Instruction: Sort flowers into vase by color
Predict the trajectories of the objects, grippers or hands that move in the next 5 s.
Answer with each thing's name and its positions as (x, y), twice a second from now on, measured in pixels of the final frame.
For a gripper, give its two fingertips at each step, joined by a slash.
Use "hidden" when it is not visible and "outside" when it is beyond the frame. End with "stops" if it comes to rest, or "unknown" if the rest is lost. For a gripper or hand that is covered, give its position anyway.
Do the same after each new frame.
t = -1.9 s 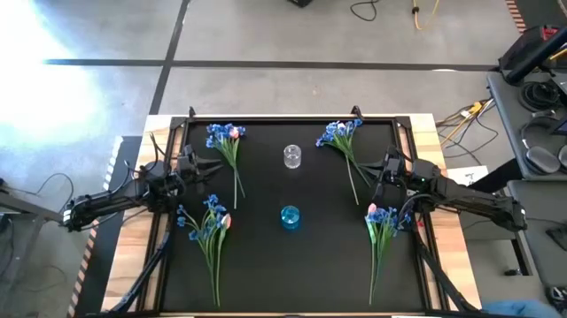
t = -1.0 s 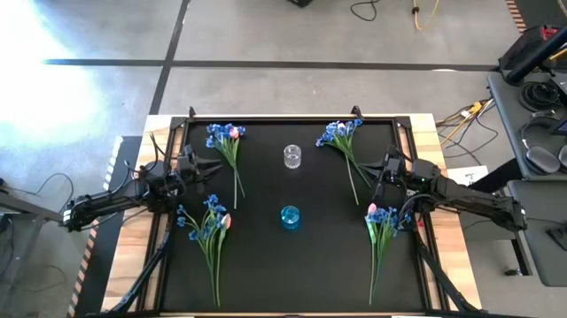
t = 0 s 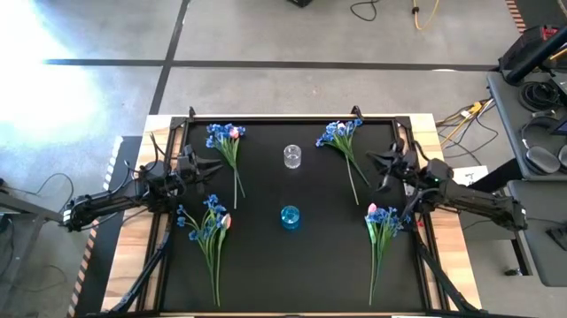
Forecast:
blue flower bunch: (342, 145) (342, 145) (342, 145) (342, 145) (332, 128) (311, 114) (300, 108) (297, 112) (292, 117) (289, 121) (286, 123)
right gripper: (366, 157)/(369, 152) (350, 158)/(357, 150) (340, 158)/(351, 148) (344, 154)/(349, 151) (335, 141)/(338, 138) (314, 132)/(316, 128) (300, 127)/(302, 124) (296, 129)/(299, 126) (295, 134)/(297, 130) (293, 139)/(297, 128) (296, 142)/(300, 128)

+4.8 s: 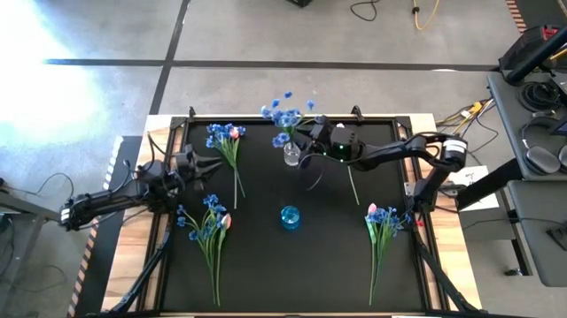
blue flower bunch: (227, 150) (227, 150) (227, 150) (227, 150) (229, 143) (231, 135) (231, 133) (229, 133) (221, 150) (226, 155) (245, 156)
left gripper: (221, 158)/(222, 163) (223, 160)/(228, 163) (226, 161)/(234, 163) (229, 163)/(239, 163) (228, 159)/(236, 160) (227, 156)/(232, 158) (224, 153)/(227, 155) (220, 150)/(221, 154) (218, 166)/(218, 170) (227, 171)/(227, 175) (248, 170)/(248, 174)
right gripper: (291, 141)/(296, 127) (302, 143)/(306, 130) (312, 144)/(317, 133) (322, 146)/(327, 135) (322, 146)/(327, 136) (322, 146)/(328, 136) (325, 146)/(330, 136) (330, 146)/(334, 136) (316, 161)/(319, 151) (293, 175)/(298, 163) (281, 178)/(283, 164)

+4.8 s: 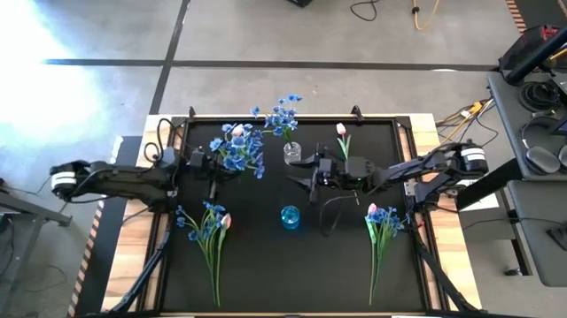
blue flower bunch: (237, 155) (259, 157) (269, 161) (270, 160) (284, 146) (332, 128) (318, 108) (307, 104) (302, 107) (302, 114) (304, 126)
left gripper: (239, 170)/(239, 174) (260, 170)/(260, 173) (269, 172)/(269, 176) (270, 169)/(269, 178) (274, 168)/(271, 178) (254, 158)/(253, 170) (245, 153)/(245, 163) (245, 149)/(246, 159) stops
right gripper: (287, 177)/(290, 163) (271, 179)/(273, 165) (268, 177)/(270, 165) (268, 173)/(270, 167) (287, 162)/(288, 158) (320, 141)/(322, 138) (307, 127)/(309, 125) (299, 129)/(302, 127) (296, 131)/(299, 128) (294, 135)/(300, 129) (297, 144)/(307, 130)

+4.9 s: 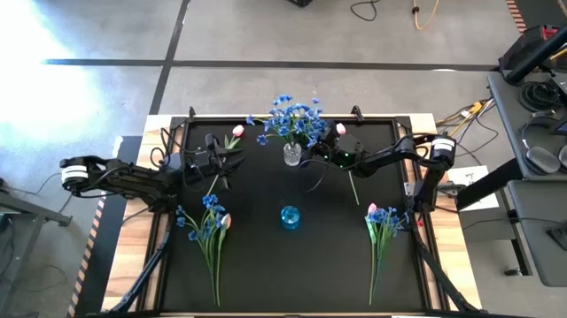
blue flower bunch: (384, 241) (384, 241) (384, 241) (384, 241) (384, 241) (384, 241) (384, 241) (384, 241) (383, 240) (378, 222) (365, 187)
left gripper: (245, 148)/(246, 157) (245, 149)/(247, 158) (246, 152)/(247, 161) (247, 155)/(247, 163) (247, 157)/(247, 166) stops
right gripper: (295, 144)/(306, 131) (303, 142)/(313, 129) (318, 156)/(328, 143) (334, 170)/(343, 157) (349, 184)/(358, 171) (359, 211)/(370, 203) (368, 237)/(382, 234) (375, 248)/(384, 247) (378, 247)/(382, 246) (378, 234)/(381, 233) (364, 206)/(367, 204)

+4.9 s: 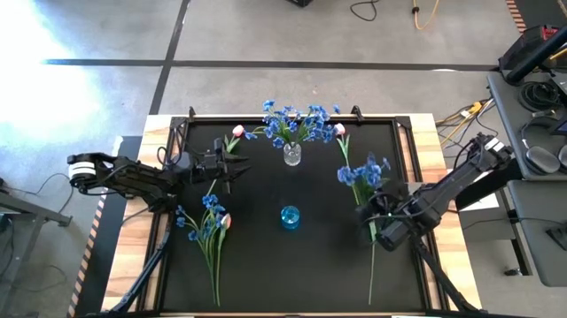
blue flower bunch: (365, 190) (362, 175) (328, 172) (303, 157) (287, 135) (285, 129) (286, 129) (288, 131) (290, 135) (290, 138) (290, 140)
right gripper: (364, 209)/(368, 207) (363, 193)/(367, 191) (337, 188)/(340, 185) (313, 171)/(316, 168) (295, 150)/(297, 146) (290, 146)/(292, 142) (290, 145)/(292, 142) (289, 146)/(293, 142) (287, 148)/(295, 140) (291, 154)/(301, 143) (299, 163)/(308, 150)

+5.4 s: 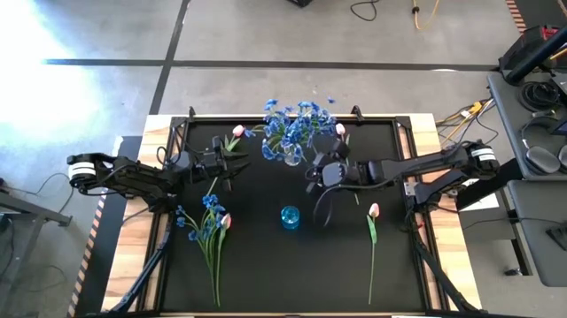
blue flower bunch: (206, 238) (206, 238) (206, 238) (206, 238) (206, 238) (205, 238) (203, 239) (203, 239) (203, 238) (205, 184) (208, 130)
left gripper: (250, 155)/(251, 163) (252, 161)/(252, 169) (249, 175)/(247, 182) (226, 213)/(217, 220) (211, 240)/(199, 244) (214, 251)/(202, 255) (215, 257)/(205, 261) (213, 259)/(207, 262) (212, 261)/(208, 262) (215, 210)/(213, 213) (219, 160)/(218, 163)
right gripper: (307, 170)/(315, 156) (320, 173)/(328, 162) (333, 174)/(342, 167) (342, 173)/(349, 170) stops

